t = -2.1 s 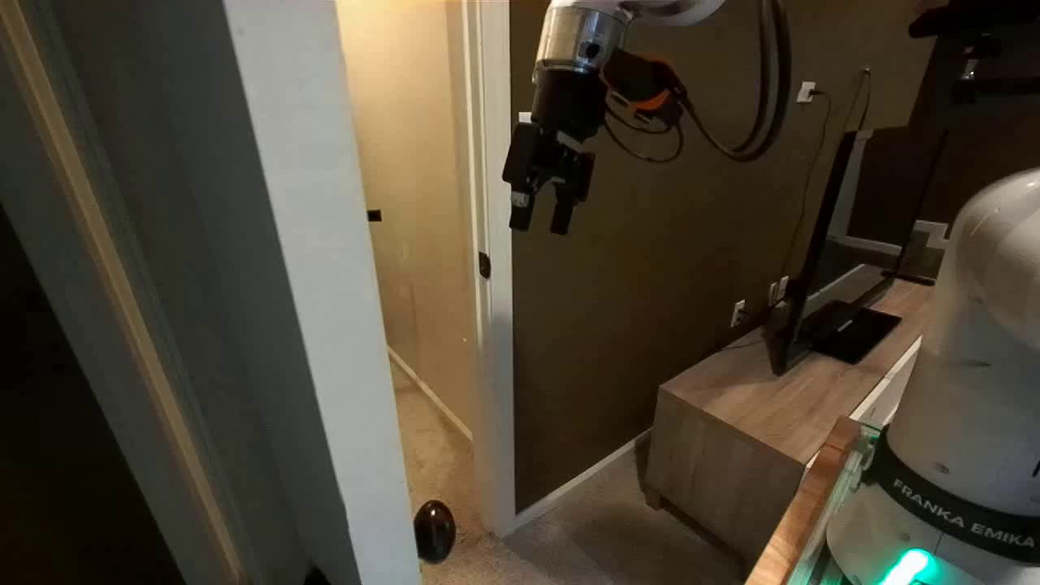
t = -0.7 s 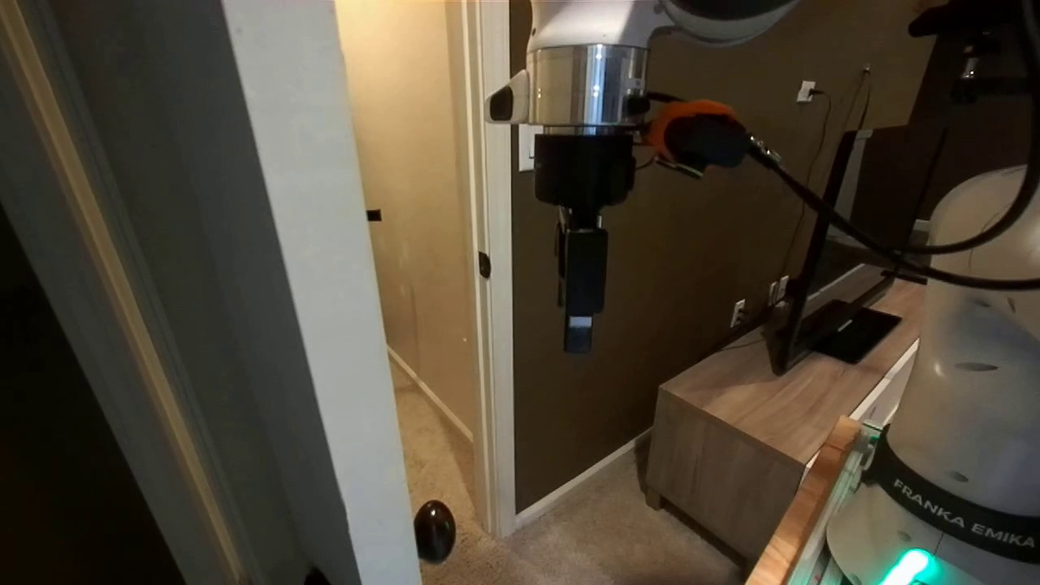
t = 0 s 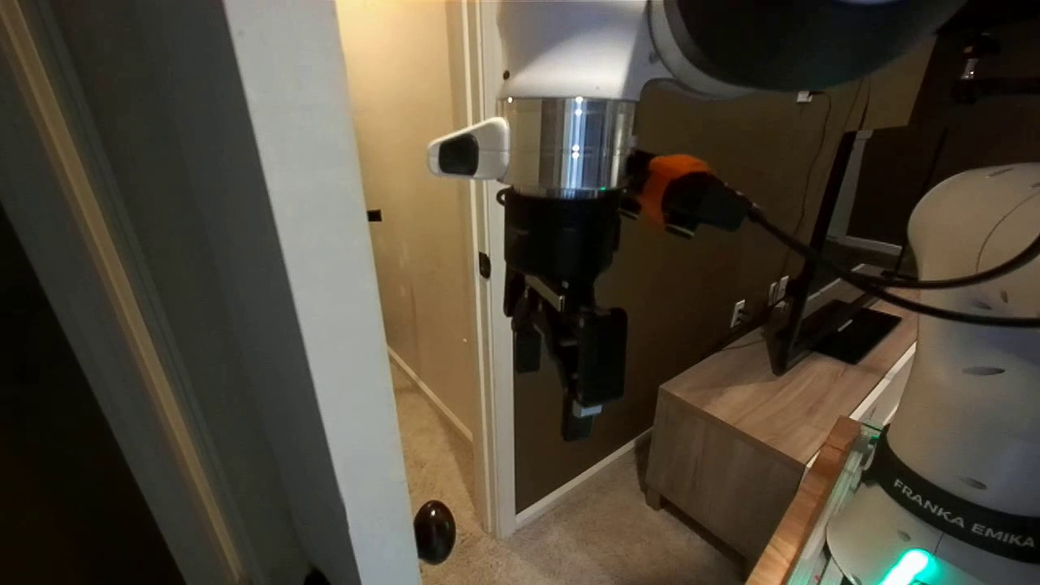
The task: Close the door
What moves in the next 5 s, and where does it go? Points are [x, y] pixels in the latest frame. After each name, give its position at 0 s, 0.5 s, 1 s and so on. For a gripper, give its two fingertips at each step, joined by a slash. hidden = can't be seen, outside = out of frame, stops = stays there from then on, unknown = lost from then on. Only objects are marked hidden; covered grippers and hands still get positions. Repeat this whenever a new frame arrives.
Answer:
gripper: [529, 369]/[572, 429] [477, 445]/[544, 510] [441, 467]/[503, 533] [439, 467]/[500, 532] [422, 484]/[481, 552] [404, 513]/[445, 563] [413, 536]/[439, 567] [423, 536]/[444, 564] [429, 540]/[448, 559] [434, 541]/[450, 556] [437, 535]/[455, 550]

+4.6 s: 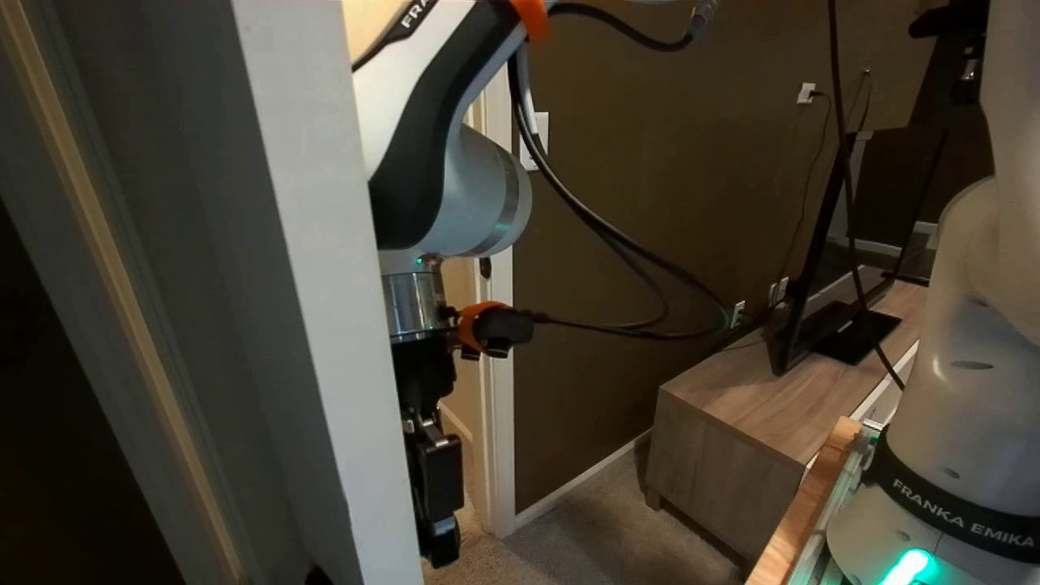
white door with dark knob: [257, 273] [258, 273] [258, 273] [257, 273] [261, 274] [262, 275] [261, 275] [267, 275] [275, 276] [286, 277] [295, 278]
gripper: [433, 542]/[448, 558] [436, 537]/[454, 552] [433, 539]/[451, 554] [434, 542]/[451, 554] [443, 541]/[456, 545] [444, 546]/[453, 547] [441, 552]/[445, 553] [457, 531]/[460, 533] [459, 532]/[465, 530] [469, 523]/[486, 501] [492, 469]/[523, 447]

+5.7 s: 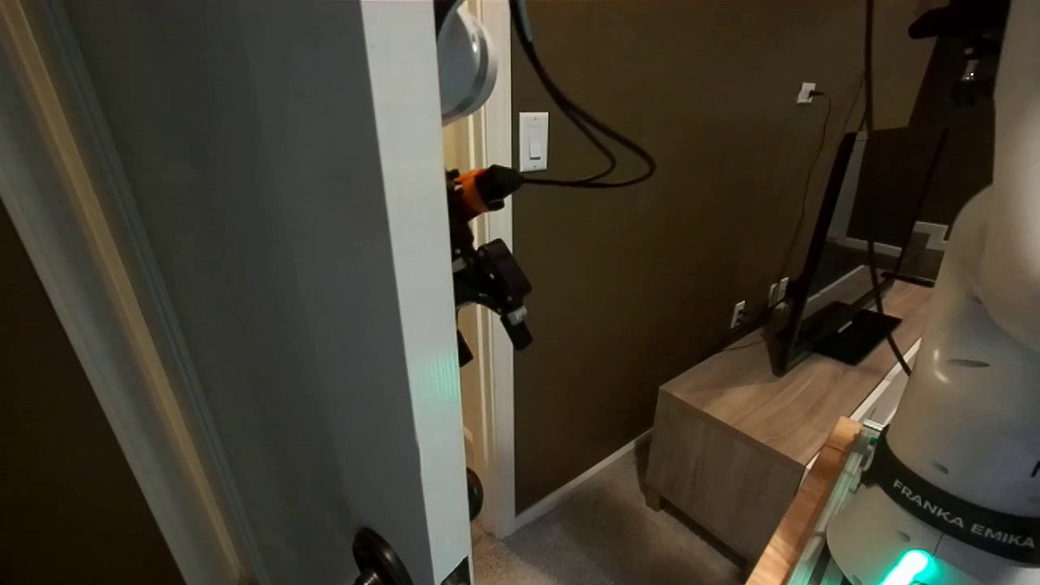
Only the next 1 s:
gripper: [470, 361]/[524, 347] [516, 255]/[573, 247] [573, 217]/[626, 211]

